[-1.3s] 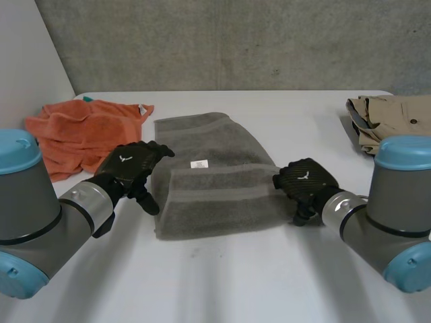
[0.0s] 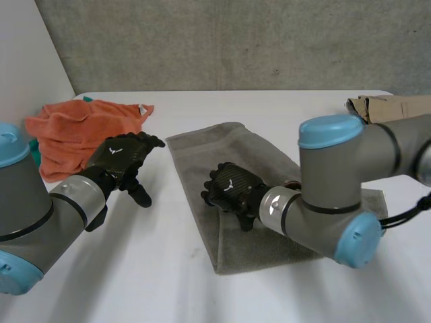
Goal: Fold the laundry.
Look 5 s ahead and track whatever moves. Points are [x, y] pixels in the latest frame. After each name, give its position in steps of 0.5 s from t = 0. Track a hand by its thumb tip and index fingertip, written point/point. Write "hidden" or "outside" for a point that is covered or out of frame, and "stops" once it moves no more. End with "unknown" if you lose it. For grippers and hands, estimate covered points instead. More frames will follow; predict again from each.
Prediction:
gray towel: [263, 202] [261, 190] [255, 158] [271, 146] [253, 150] [212, 125] [199, 127] [193, 149] [189, 157] [226, 202] [222, 37]
left robot hand: [147, 203]/[163, 145] [148, 201]/[164, 142] [171, 200]/[185, 156] [152, 160]/[159, 136] [127, 98]/[131, 85] [116, 94]/[120, 81] [123, 146]/[130, 130] [141, 140]/[149, 122] [122, 112]/[129, 93] [120, 175]/[123, 163] outside
right robot hand: [246, 227]/[206, 201] [253, 175]/[226, 154] [269, 92]/[258, 73] [336, 48]/[335, 34] [357, 73]/[354, 61] [358, 87]/[346, 75] [345, 154]/[332, 116] [285, 202]/[282, 146] [297, 171]/[298, 141] [372, 168]/[358, 152] outside

